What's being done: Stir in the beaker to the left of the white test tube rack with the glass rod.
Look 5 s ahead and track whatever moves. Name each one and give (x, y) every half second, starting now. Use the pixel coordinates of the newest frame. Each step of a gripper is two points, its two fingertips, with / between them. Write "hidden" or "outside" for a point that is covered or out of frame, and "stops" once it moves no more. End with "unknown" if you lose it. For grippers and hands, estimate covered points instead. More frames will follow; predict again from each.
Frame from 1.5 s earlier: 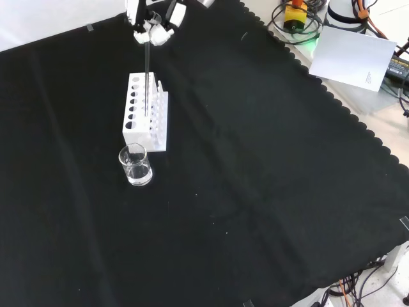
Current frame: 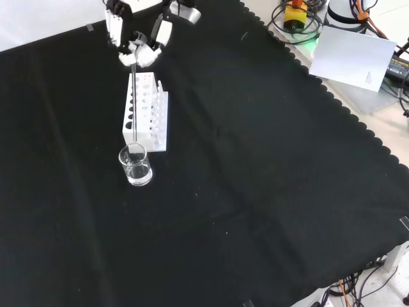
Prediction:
glass rod: (134, 95) (130, 108) (130, 120) (130, 128) (128, 130) (141, 132) (139, 139) (130, 140) (134, 132) (139, 132) (136, 138)
robot gripper: (129, 61)/(139, 60) (123, 74)/(133, 72) (122, 88)/(132, 85) (121, 98)/(131, 94) (119, 101)/(129, 97) (135, 103)/(145, 99) (133, 111)/(143, 107) (122, 112)/(132, 108) (127, 103)/(138, 99) (134, 102)/(144, 99) (129, 109)/(139, 105)

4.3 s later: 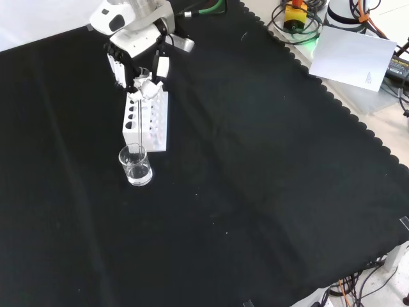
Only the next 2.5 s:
glass rod: (140, 127) (138, 139) (132, 136) (137, 125) (134, 131) (130, 137)
robot gripper: (135, 97)/(146, 94) (132, 110)/(142, 106) (125, 107)/(135, 104) (132, 95)/(142, 92) (127, 102)/(138, 98) (123, 108)/(133, 104)

